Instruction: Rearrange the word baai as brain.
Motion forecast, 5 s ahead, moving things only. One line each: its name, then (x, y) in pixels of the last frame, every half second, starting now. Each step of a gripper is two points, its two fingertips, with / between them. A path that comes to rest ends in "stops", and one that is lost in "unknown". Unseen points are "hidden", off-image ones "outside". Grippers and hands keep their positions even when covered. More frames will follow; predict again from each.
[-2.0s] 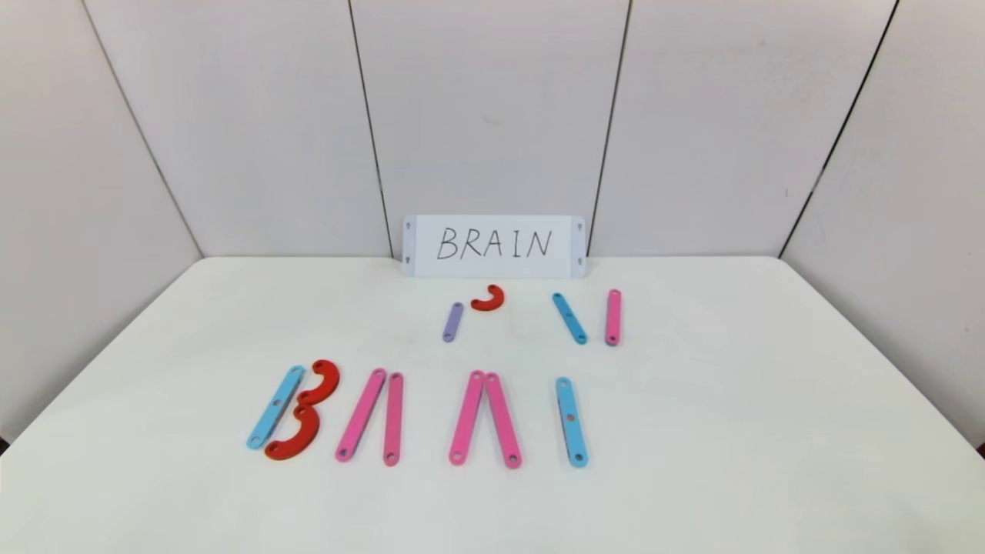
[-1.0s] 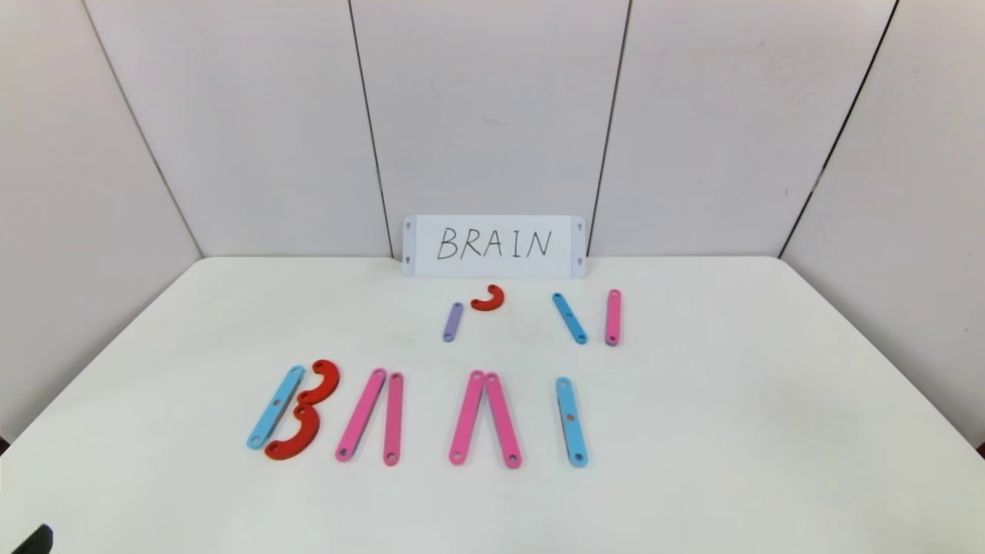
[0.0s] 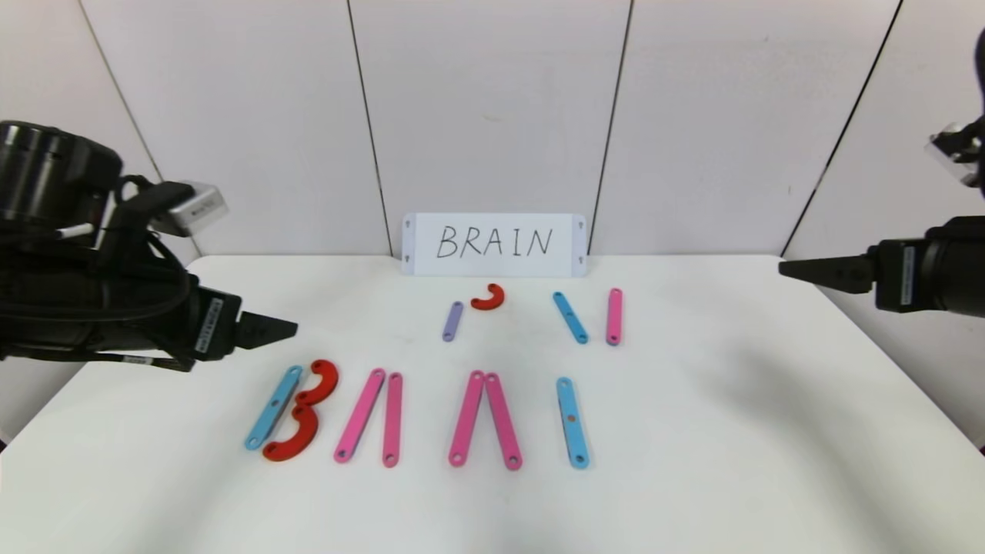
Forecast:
long pink stick: (360, 414) (360, 414) (360, 414) (360, 414) (360, 414) (359, 414) (355, 414) (355, 360) (354, 306) stops
robot's left gripper: (212, 307)/(287, 327) (288, 368)/(350, 396) (303, 394)/(364, 427) (312, 399)/(372, 428) (321, 396)/(380, 423) (332, 402)/(377, 423) (353, 408)/(362, 412) (366, 361)/(376, 364) (353, 297)/(362, 298) (343, 300)/(352, 301) (338, 308)/(356, 308)
robot's right gripper: (784, 275)/(856, 271) (735, 303)/(798, 299) (726, 314)/(788, 308) (724, 318)/(786, 312) (724, 318)/(786, 313) (725, 319)/(787, 313) (724, 321)/(786, 315) (723, 322)/(785, 316) (721, 326)/(782, 320) stops

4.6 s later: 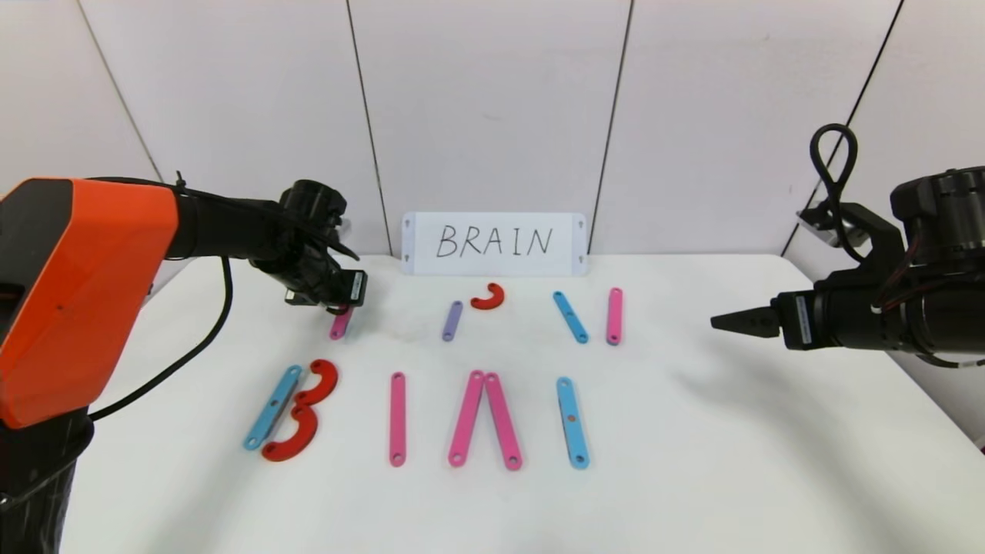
long pink stick: (397, 419) (397, 419) (397, 419) (397, 419) (397, 419) (397, 419) (397, 419) (395, 419) (386, 419) (419, 367) (459, 316)
robot's left gripper: (343, 302)/(351, 302) (334, 308)/(360, 308) (318, 302)/(377, 303) (326, 348)/(396, 353) (328, 398)/(404, 402) (346, 397)/(419, 399) (347, 402)/(419, 404) (371, 409)/(402, 410) (383, 408)/(393, 408) (411, 345)/(420, 345) (459, 300)/(468, 300)
robot's right gripper: (715, 329)/(776, 322) (715, 331)/(776, 324) (715, 330)/(776, 324) (715, 331)/(776, 325) (714, 333)/(775, 327) (713, 334)/(774, 328) (713, 334)/(774, 328) (713, 334)/(774, 328) (713, 336)/(774, 329) (717, 334)/(778, 329) (725, 310)/(784, 307)

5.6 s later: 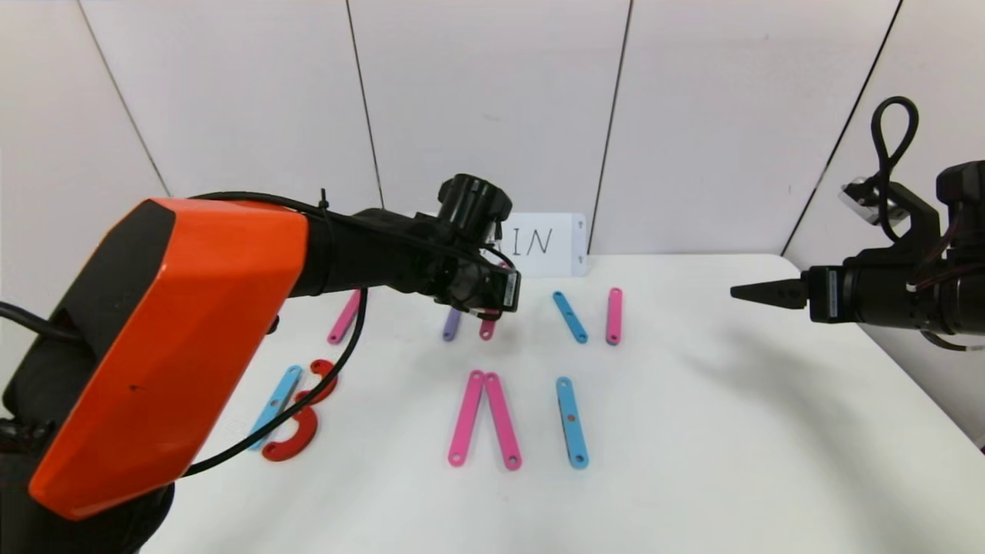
long pink stick: (496, 303) (517, 325) (531, 326) (537, 333) stops
robot's left gripper: (492, 294)/(500, 295) (516, 316)/(524, 318) (528, 318)/(535, 320) (521, 318)/(547, 323) (505, 305)/(561, 314) (458, 280)/(515, 287) (362, 280)/(420, 280) (322, 292)/(380, 289) (312, 309)/(370, 306) (328, 313)/(362, 311) (340, 313)/(349, 313)
robot's right gripper: (735, 300)/(789, 299) (735, 305)/(789, 304) (735, 306)/(789, 305) (735, 306)/(789, 305) (735, 306)/(789, 306) (734, 308)/(788, 308) (732, 311)/(786, 310) (731, 314)/(785, 313) stops

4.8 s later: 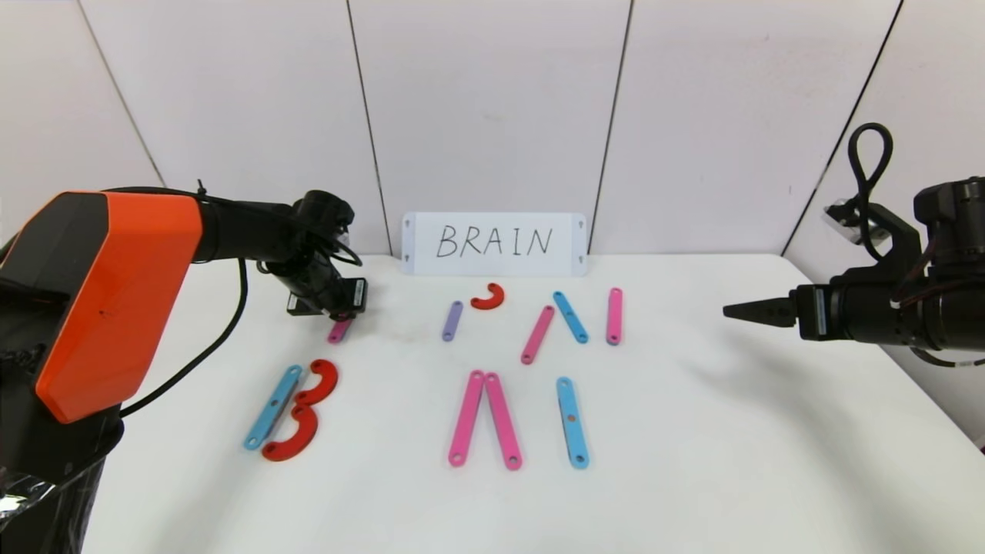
long pink stick: (346, 314) (345, 306) (349, 332) (352, 381) (355, 401) (357, 410) stops
robot's left gripper: (340, 314)/(350, 313) (339, 307)/(348, 307) (342, 335)/(352, 335) (345, 383)/(356, 383) (351, 402)/(362, 402) (349, 407)/(367, 407) (331, 403)/(395, 406) (356, 348)/(425, 349) (400, 295)/(461, 304) (455, 282)/(507, 299) (472, 284)/(520, 302)

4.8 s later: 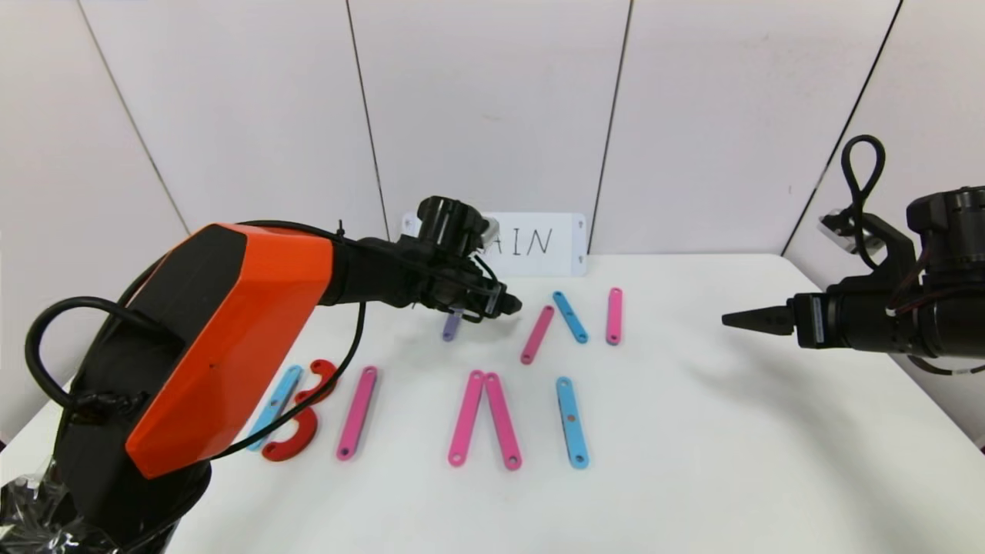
robot's left gripper: (468, 284)/(516, 301) (477, 282)/(524, 299) (478, 290)/(521, 307) (492, 297)/(504, 302) (494, 297)/(501, 299) (492, 287)/(499, 290) (477, 284)/(484, 286) (433, 305)/(442, 307) (410, 334)/(420, 335) (410, 357)/(420, 358) (405, 369)/(415, 370)

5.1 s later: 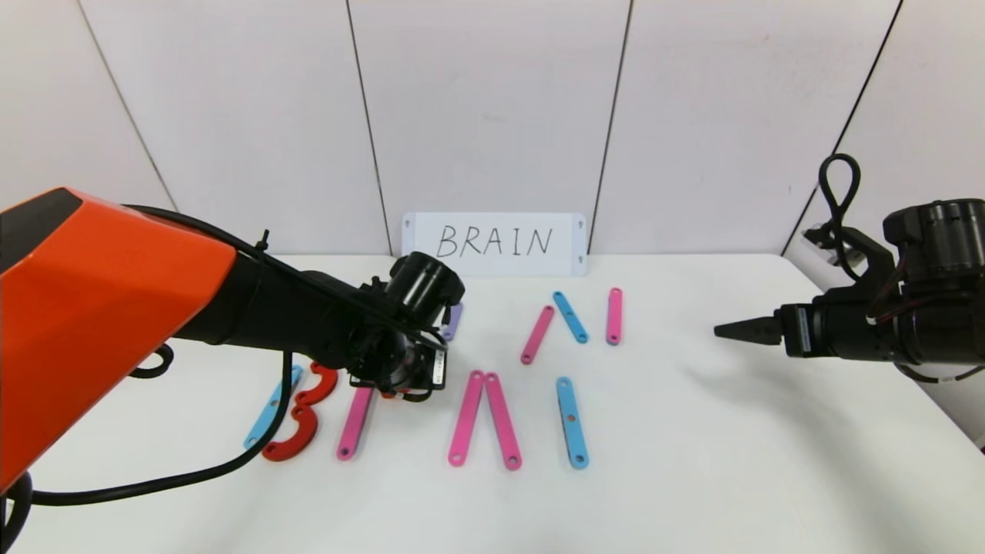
robot's left gripper: (405, 370)/(415, 371) (396, 370)/(421, 371) (383, 356)/(448, 358) (407, 319)/(470, 322) (418, 309)/(476, 312) (428, 313)/(468, 315) (445, 317)/(453, 317) (442, 313)/(449, 314) (417, 330)/(426, 330) (393, 375)/(403, 372) (375, 398)/(386, 394)

